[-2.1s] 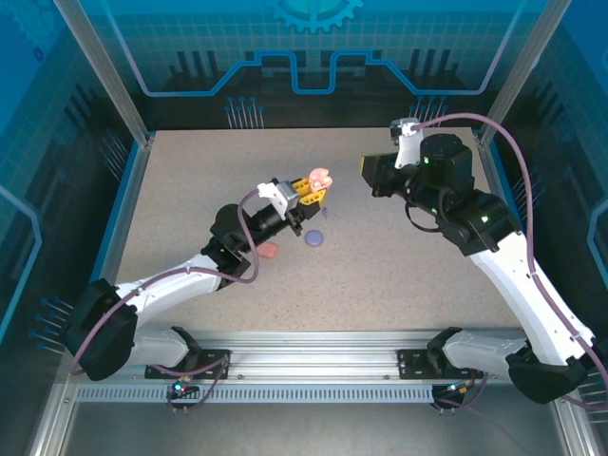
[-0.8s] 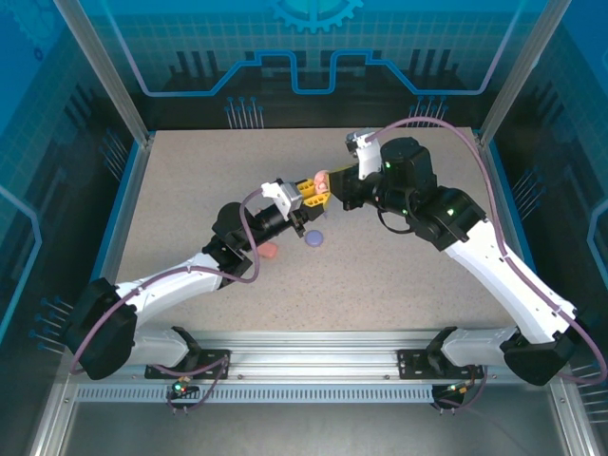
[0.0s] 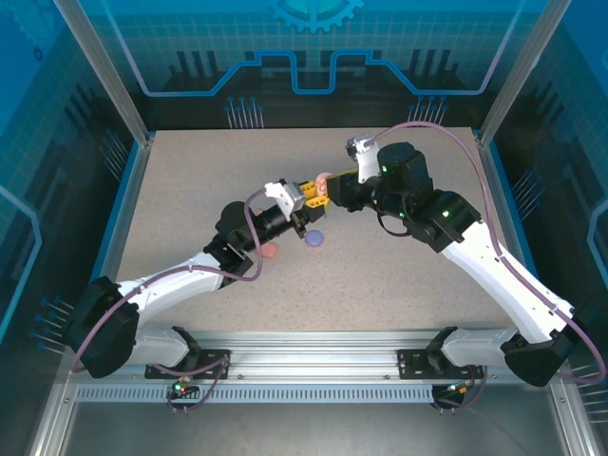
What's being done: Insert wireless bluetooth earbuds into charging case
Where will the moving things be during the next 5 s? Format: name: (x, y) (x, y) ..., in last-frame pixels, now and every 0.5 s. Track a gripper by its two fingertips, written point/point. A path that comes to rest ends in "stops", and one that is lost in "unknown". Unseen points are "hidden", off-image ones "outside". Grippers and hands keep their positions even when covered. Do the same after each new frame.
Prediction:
round pink charging case: (326, 183) (327, 183) (332, 188) (339, 189) (345, 188) hidden (403, 228) (403, 228) (403, 228) (403, 228) hidden
robot's left gripper: (324, 183)/(328, 189) (325, 183)/(329, 189) (330, 188)/(334, 193) (334, 189)/(338, 194) (361, 194)/(365, 197) (400, 227)/(405, 227) (409, 226)/(414, 225) (381, 224)/(405, 224) (372, 173)/(403, 180) (300, 220)/(333, 233) (222, 197)/(258, 195)
robot's right gripper: (332, 177)/(343, 174) (357, 133)/(379, 134) (328, 153)/(345, 153) (344, 176)/(360, 176) (406, 194)/(426, 204) (424, 213)/(442, 227) (432, 210)/(450, 226) (432, 204)/(453, 223) (439, 201)/(462, 223) (425, 204)/(450, 224) (368, 208)/(399, 219)

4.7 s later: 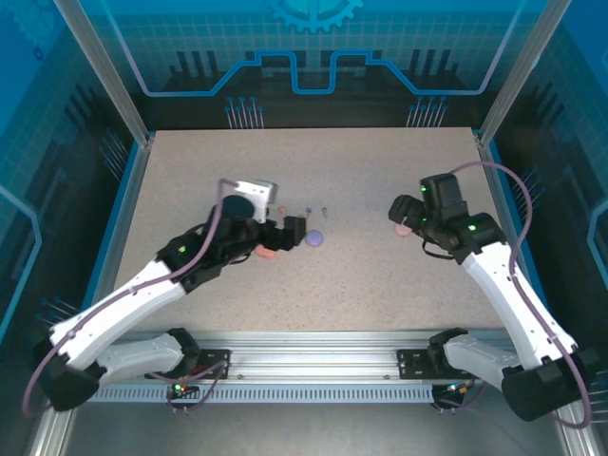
robot's left gripper: (265, 207)/(299, 216) (222, 195)/(256, 192) (210, 191)/(239, 178) (221, 185)/(249, 173) (225, 185)/(253, 173) (228, 185)/(256, 173) (235, 186)/(262, 173) (241, 185)/(269, 173) (244, 185)/(271, 173) (247, 186)/(274, 175) (251, 213)/(278, 203)
robot's right gripper: (403, 207)/(431, 223) (346, 210)/(377, 218) (310, 212)/(338, 219) (304, 221)/(325, 236) (309, 233)/(329, 248) (315, 239)/(337, 252) (313, 229)/(333, 246) (315, 232)/(332, 250) (318, 233)/(333, 250) (319, 236)/(331, 249) (323, 239)/(333, 249)

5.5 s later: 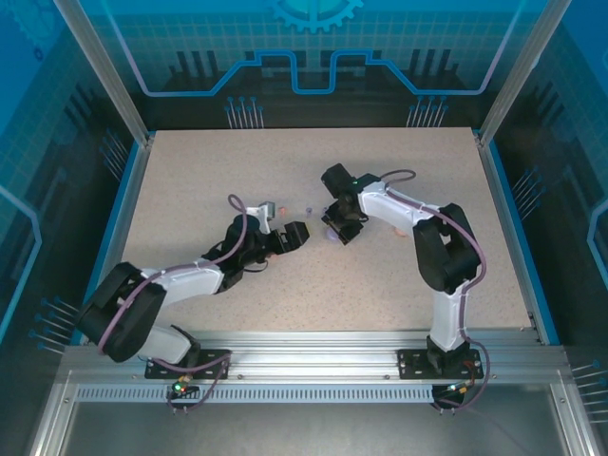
round purple charging case: (334, 233) (333, 228) (332, 226) (332, 224) (332, 224) (332, 224) (326, 217) (323, 217) stops
robot's left gripper: (287, 230)/(309, 225) (308, 236)/(324, 231) (319, 228)/(331, 222) (326, 224)/(333, 219) (330, 221)/(335, 218) (331, 222)/(333, 220) (321, 211)/(324, 211) (321, 212)/(324, 212) (320, 215)/(323, 215) (320, 211)/(323, 211) (319, 210)/(322, 210)
robot's right gripper: (334, 225)/(343, 236) (333, 220)/(341, 231) (332, 218)/(341, 230) (331, 217)/(340, 228) (331, 216)/(340, 227) (336, 196)/(351, 218) (351, 197)/(370, 211) (331, 203)/(346, 209) (333, 210)/(346, 216) (345, 211)/(358, 218) (340, 193)/(355, 209)

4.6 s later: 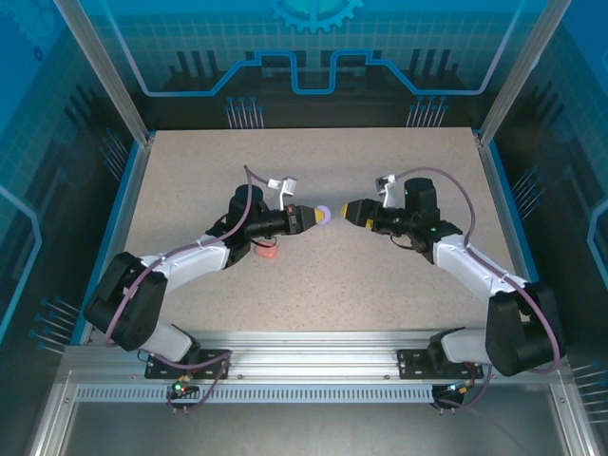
robot's left gripper: (320, 211)/(323, 211) (318, 208)/(321, 208) (316, 206)/(319, 207) (315, 205)/(318, 205) (313, 205)/(318, 205) (313, 205)/(319, 205) (314, 204)/(317, 205) (315, 204)/(318, 205) (321, 198)/(324, 199) stops
robot's right gripper: (345, 208)/(357, 214) (342, 192)/(357, 214) (315, 191)/(327, 217) (313, 196)/(319, 211) (312, 196)/(319, 211) (313, 196)/(319, 211) (313, 196)/(320, 210) (349, 172)/(364, 193) (338, 205)/(355, 209) (332, 204)/(347, 207) (334, 204)/(348, 208)

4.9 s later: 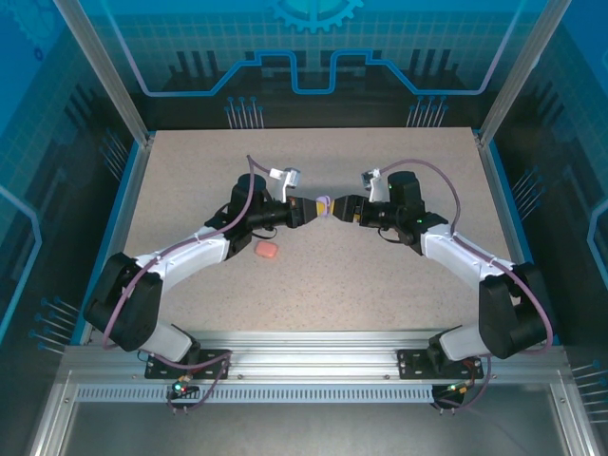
round purple charging case: (324, 205) (324, 205) (325, 205) (326, 204) (326, 203) (327, 201) (328, 198) (332, 195) (329, 200) stops
robot's left gripper: (320, 202)/(323, 203) (322, 202)/(325, 202) (324, 202)/(327, 202) (324, 199)/(327, 200) (325, 199)/(327, 199) (325, 198)/(328, 199) (320, 196)/(333, 198) (298, 162)/(320, 173) (310, 197)/(321, 204) (321, 206)/(327, 210) (323, 206)/(326, 209)
robot's right gripper: (334, 204)/(348, 208) (334, 206)/(347, 211) (348, 199)/(359, 205) (337, 206)/(344, 209) (333, 204)/(339, 206) (332, 202)/(334, 203) (334, 199)/(334, 199) (343, 196)/(344, 196) (337, 196)/(337, 195) (334, 201)/(334, 201) (334, 201)/(334, 201)

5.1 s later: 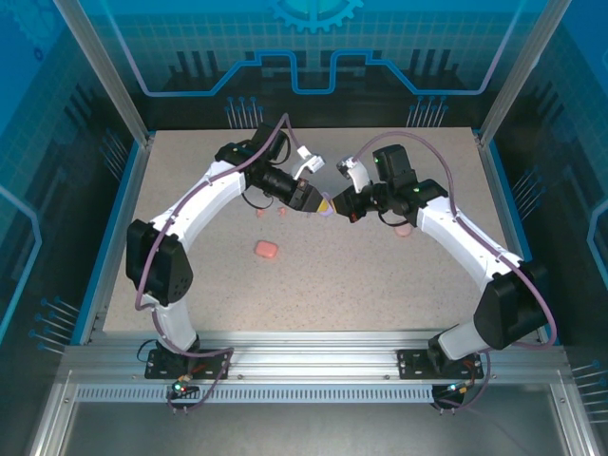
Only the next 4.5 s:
round purple charging case: (327, 204) (317, 197) (290, 172) (272, 155) (266, 149) (265, 148) (264, 147) (264, 147) (265, 148) (272, 152)
robot's left gripper: (323, 207)/(326, 209) (315, 202)/(318, 203) (283, 166)/(288, 169) (268, 152)/(273, 155) (262, 149)/(268, 151) (261, 148)/(267, 150) (260, 148)/(266, 150) (260, 148)/(266, 150) (261, 148)/(266, 150) (266, 150)/(271, 153)
robot's right gripper: (334, 201)/(334, 201) (346, 184)/(365, 181) (345, 198)/(367, 203) (320, 201)/(338, 204) (307, 204)/(320, 205) (303, 207)/(314, 208) (306, 210)/(316, 210) (307, 209)/(314, 209) (309, 208)/(312, 209) (317, 187)/(320, 187)

